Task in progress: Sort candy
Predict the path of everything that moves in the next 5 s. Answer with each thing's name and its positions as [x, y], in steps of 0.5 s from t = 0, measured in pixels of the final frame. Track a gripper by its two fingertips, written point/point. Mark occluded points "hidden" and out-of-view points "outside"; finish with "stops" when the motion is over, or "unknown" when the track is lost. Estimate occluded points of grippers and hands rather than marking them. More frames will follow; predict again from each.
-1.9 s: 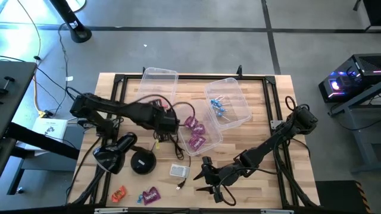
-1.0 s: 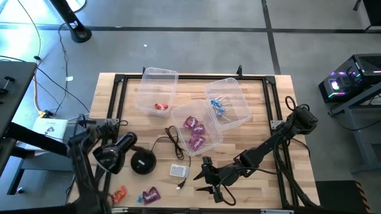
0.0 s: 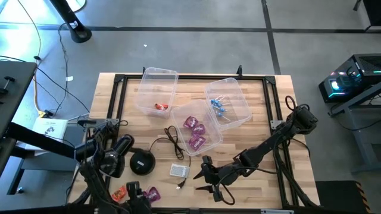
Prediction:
purple candy packet: [151, 196] [151, 196] [151, 196] hidden hidden hidden hidden hidden hidden hidden [197, 128]
robot's left gripper: [145, 192]/[146, 203] [148, 187]/[150, 197] [155, 193]/[155, 194] [157, 190]/[157, 191] [157, 190]/[157, 201] [157, 188]/[156, 200] [154, 185]/[153, 196] [156, 184]/[156, 189] [157, 180]/[157, 180] [181, 147]/[181, 147] [198, 114]/[199, 116]
robot's right gripper: [196, 189]/[194, 179] [197, 189]/[194, 179] [197, 189]/[194, 180] [200, 193]/[197, 184] [200, 193]/[197, 184] [201, 193]/[198, 184] [201, 193]/[198, 184] [201, 193]/[198, 183] [200, 193]/[198, 183] [200, 198]/[196, 188] [208, 206]/[203, 195]

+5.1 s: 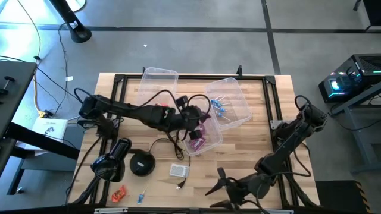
purple candy packet: [197, 128] [195, 130] [192, 132] stops
robot's left gripper: [201, 112]/[202, 115] [187, 125]/[189, 135] [167, 177]/[166, 190] outside [148, 210]/outside [138, 192]/[142, 200] [139, 191]/[143, 199] [144, 196]/[144, 196] [164, 188]/[164, 188] [193, 164]/[193, 164] [227, 123]/[227, 123]
robot's right gripper: [209, 206]/[205, 195] [212, 207]/[209, 197] [211, 205]/[208, 194] [210, 204]/[207, 193] [208, 200]/[205, 189] [207, 197]/[204, 187] [207, 197]/[205, 187] [207, 197]/[205, 187] [208, 199]/[205, 188] [216, 206]/[213, 194] [229, 206]/[227, 194]

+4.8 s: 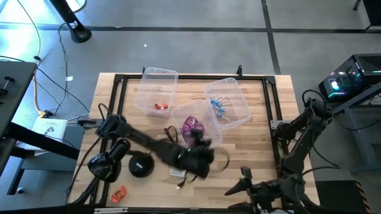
red candy packet: [118, 194] [118, 194] [118, 194] [118, 194] [118, 194] [118, 194] hidden hidden hidden hidden [163, 140]
robot's left gripper: [211, 140]/[211, 140] [232, 90]/[232, 91] [228, 95]/[232, 102] [209, 116]/[212, 127] [172, 197]/[170, 210] [169, 213]/outside [126, 191]/[130, 200] [117, 189]/[122, 197] [119, 192]/[119, 192] [140, 200]/[140, 200] [168, 140]/[168, 140]
robot's right gripper: [227, 207]/[224, 195] [229, 205]/[226, 193] [226, 202]/[224, 190] [226, 202]/[224, 190] [226, 200]/[223, 188] [218, 187]/[217, 176] [216, 188]/[215, 178] [214, 191]/[213, 181] [213, 191]/[212, 180] [213, 191]/[212, 180] [210, 187]/[209, 177]

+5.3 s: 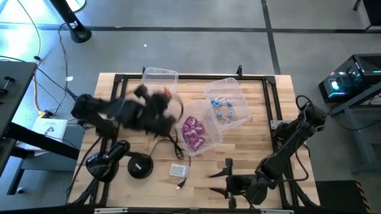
purple candy packet: [190, 133] [190, 133] [190, 133] [190, 133] [191, 125] [192, 114] [191, 108] stops
blue lollipop: [229, 104] [229, 104] [229, 104] [229, 104] [233, 103] [238, 103] [239, 103] [239, 103] [239, 103] hidden hidden
red candy packet: [167, 94] hidden hidden [156, 94] stops
clear tub of purple candies: [196, 127] [196, 127] [196, 127] [196, 127] [197, 119] [197, 108] [196, 101] stops
clear tub of blue lollipops: [227, 103] [227, 103] [227, 103] [227, 103] [231, 103] [235, 102] stops
robot's left gripper: [166, 95]/[166, 95] [157, 82]/[158, 83] [159, 95]/[164, 100] [168, 134]/[170, 140] [175, 169]/[176, 176] [175, 163]/[177, 169] [177, 155]/[180, 161] [186, 126]/[185, 132] [185, 110]/[184, 116] [169, 114]/[169, 119] [164, 118]/[164, 122]
robot's right gripper: [209, 188]/[209, 178] [204, 188]/[204, 178] [200, 184]/[200, 174] [199, 162]/[199, 162] [188, 148]/[188, 148] [185, 129]/[185, 129] [187, 134]/[187, 134] [196, 137]/[196, 137] [203, 127]/[203, 127] [201, 108]/[201, 108] [215, 105]/[215, 105]

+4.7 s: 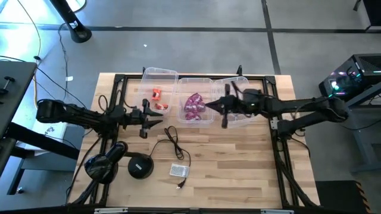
blue lollipop: hidden hidden hidden hidden hidden hidden [240, 111] [240, 109] [240, 105] [239, 98] [239, 98]
clear tub of blue lollipops: [236, 102] [235, 102] [236, 102] [236, 103] [236, 106] [236, 106] [237, 106] [236, 105] [235, 100] [233, 93] [233, 93]
robot's right gripper: [204, 106]/[204, 106] [217, 113]/[217, 113] [219, 114]/[219, 114] [225, 120]/[225, 120] [227, 119]/[227, 119] [228, 114]/[228, 114] [238, 129]/[238, 129] [240, 153]/[240, 153] [230, 141]/[230, 141] [227, 132]/[227, 132] [231, 133]/[231, 133]

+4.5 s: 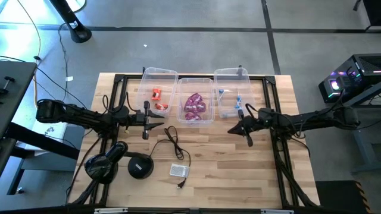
robot's left gripper: [165, 118]/[164, 123] [161, 117]/[161, 122] [149, 111]/[149, 116] [124, 104]/[125, 110] [122, 104]/[123, 109] [123, 104]/[124, 110] [150, 120]/[150, 125] stops
robot's right gripper: [227, 132]/[227, 132] [231, 133]/[231, 133] [237, 131]/[237, 131] [244, 128]/[244, 128] [243, 129]/[243, 129] [242, 130]/[242, 130] stops

